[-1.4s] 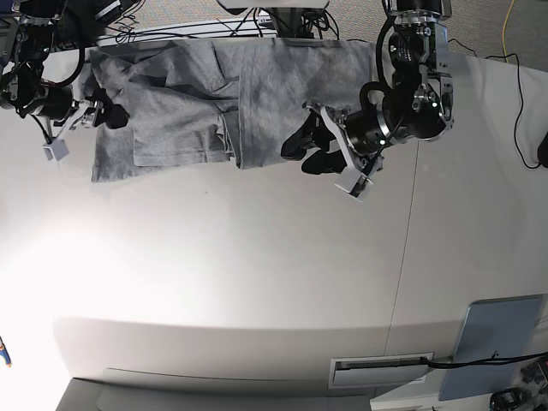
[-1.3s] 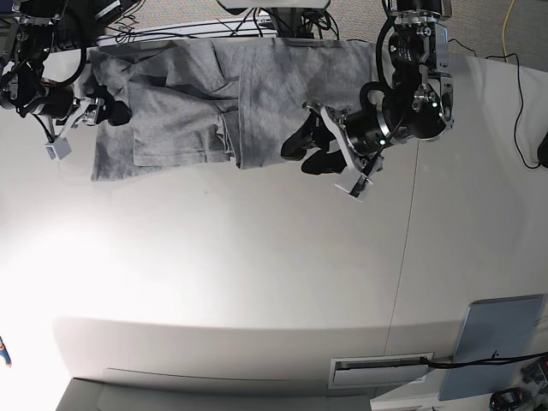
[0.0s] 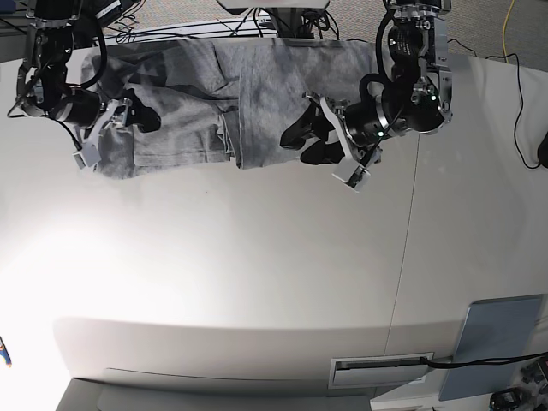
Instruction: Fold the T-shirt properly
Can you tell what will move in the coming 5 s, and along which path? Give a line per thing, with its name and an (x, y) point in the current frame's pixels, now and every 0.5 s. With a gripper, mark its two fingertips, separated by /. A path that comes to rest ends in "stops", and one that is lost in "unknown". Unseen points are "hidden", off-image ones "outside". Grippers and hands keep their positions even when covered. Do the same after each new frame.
grey printed T-shirt: (230, 104) (218, 112) (206, 120) (198, 126) (210, 125) (221, 119) (228, 117) (230, 116) (230, 117) (231, 117) (253, 122)
robot's left gripper: (305, 160)/(287, 147) (310, 156)/(291, 143) (315, 132)/(296, 120) (271, 106)/(253, 94) (270, 105)/(252, 93) (270, 105)/(253, 92) (298, 122)/(280, 111) (291, 94)/(279, 82) (277, 75)/(262, 62) (291, 89)/(290, 88) (353, 122)/(352, 121)
robot's right gripper: (159, 114)/(137, 119) (114, 116)/(111, 116) (87, 144)/(83, 144) (172, 129)/(168, 130) (230, 129)/(226, 131) (278, 125)/(261, 136) (251, 148)/(232, 160) (113, 166)/(92, 170) (102, 154)/(82, 158) stops

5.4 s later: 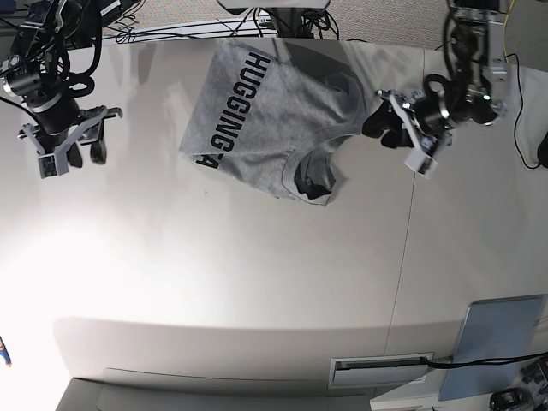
grey printed T-shirt: (273, 122) (273, 122) (277, 122) (295, 128) (297, 127) (300, 127) (303, 130) (305, 134) (296, 141) stops
robot's left gripper: (384, 145)/(367, 136) (367, 105)/(351, 93) (365, 115)/(347, 104) (399, 178)/(376, 169) (404, 198)/(388, 192) (371, 113)/(370, 112) (367, 121)/(367, 121) (361, 155)/(360, 155) (356, 179)/(356, 179) (390, 155)/(389, 155) (417, 44)/(416, 44)
robot's right gripper: (106, 154)/(86, 157) (162, 149)/(143, 156) (203, 147)/(185, 155) (226, 111)/(210, 120) (232, 95)/(217, 105) (207, 104)/(191, 113) (242, 92)/(225, 103) (256, 91)/(240, 101) (229, 108)/(211, 116) (148, 113)/(128, 117) (119, 14)/(100, 16)

